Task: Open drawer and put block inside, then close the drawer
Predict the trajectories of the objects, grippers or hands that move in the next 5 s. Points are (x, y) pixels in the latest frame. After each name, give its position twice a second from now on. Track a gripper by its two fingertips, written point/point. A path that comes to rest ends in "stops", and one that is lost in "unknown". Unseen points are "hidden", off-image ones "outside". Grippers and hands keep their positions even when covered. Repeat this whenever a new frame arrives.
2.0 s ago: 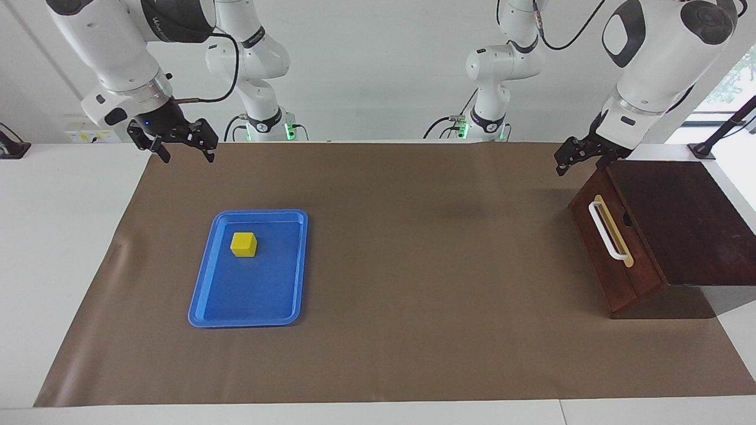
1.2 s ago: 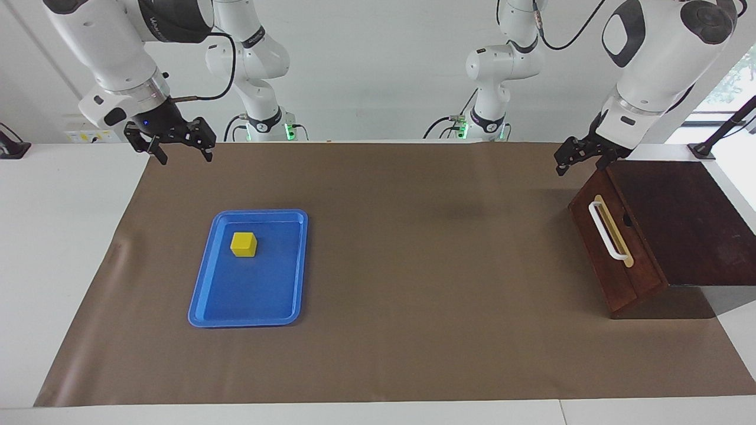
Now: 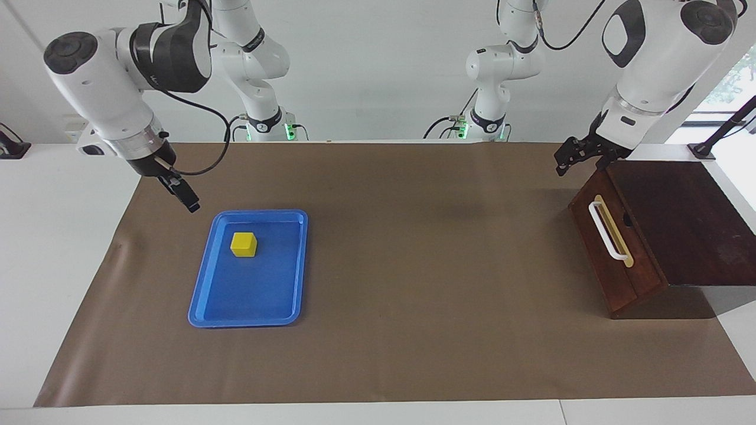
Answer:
wooden drawer with white handle: (654, 238) (654, 238) (654, 238) (654, 238) (654, 238) (654, 238) (654, 238) (654, 238) (654, 238) (650, 238) (635, 238)
robot's left gripper: (562, 173)/(599, 168) (562, 173)/(599, 168) (561, 173)/(598, 168) (567, 186)/(606, 180) (565, 212)/(605, 206) (570, 228)/(609, 222) (570, 234)/(608, 229) (568, 235)/(607, 231) (572, 237)/(611, 232) (565, 242)/(602, 235) (546, 244)/(583, 237)
robot's right gripper: (173, 188)/(195, 210) (204, 207)/(209, 237) (216, 217)/(206, 251) (225, 223)/(217, 256) (231, 229)/(227, 259) (238, 229)/(235, 258) (241, 234)/(236, 262) (242, 233)/(237, 261) (243, 234)/(239, 260) stops

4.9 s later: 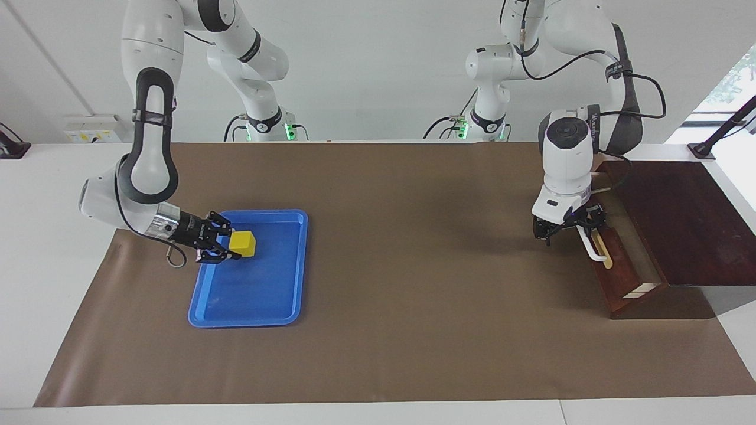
yellow block: (242, 243) (262, 231) (319, 220) (363, 209) (373, 210) (374, 210) (374, 210) (375, 210) (379, 208) stops
wooden drawer with white handle: (638, 238) (621, 238) (620, 238) (620, 238) (620, 238) (609, 238) stops
robot's left gripper: (550, 244)/(587, 236) (524, 242)/(561, 236) (519, 241)/(555, 234) (536, 247)/(573, 239) (533, 252)/(569, 245) (519, 252)/(556, 246) (515, 252)/(551, 245) (519, 240)/(556, 228) (486, 240)/(499, 211) (431, 227)/(432, 196) (414, 219)/(412, 188)
robot's right gripper: (243, 240)/(241, 257) (260, 228)/(258, 246) (315, 217)/(316, 235) (362, 206)/(365, 223) (369, 207)/(371, 225) (369, 207)/(371, 225) (369, 207)/(371, 225) (369, 207)/(371, 225) (373, 205)/(375, 223) (379, 203)/(381, 221) (379, 203)/(381, 221)

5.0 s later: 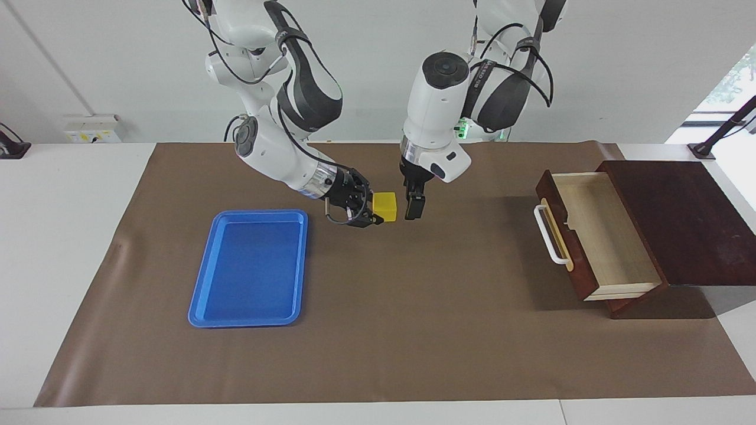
yellow block: (384, 207) (384, 207) (384, 207) (386, 206) (415, 202) (510, 191) (587, 209) (601, 222) (590, 230) stops
robot's left gripper: (411, 218)/(410, 188) (393, 218)/(392, 188) (390, 217)/(389, 194) (392, 217)/(390, 200) (408, 212)/(406, 194) (523, 202)/(517, 182) (603, 220)/(596, 200) (613, 233)/(607, 214) (598, 241)/(593, 224) (593, 235)/(588, 218) (602, 234)/(588, 204)
robot's right gripper: (379, 203)/(381, 221) (379, 203)/(381, 221) (379, 203)/(381, 221) (381, 203)/(383, 221) (372, 199)/(374, 229) (308, 201)/(308, 233) (221, 190)/(233, 211) (176, 159)/(205, 167) (160, 147)/(199, 149) (152, 146)/(194, 147) (162, 145)/(204, 144)

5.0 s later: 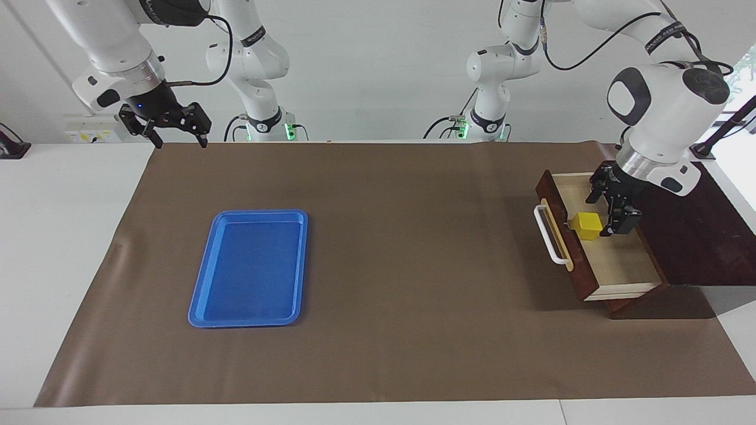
wooden drawer with white handle: (604, 238) (604, 238) (604, 238) (613, 237) (636, 238) (652, 238) stops
robot's left gripper: (604, 234)/(591, 204) (561, 236)/(550, 206) (561, 239)/(551, 209) (578, 240)/(566, 210) (614, 238)/(599, 209) (629, 236)/(613, 207) (634, 226)/(620, 196) (594, 175)/(614, 153) (561, 162)/(597, 156) stops

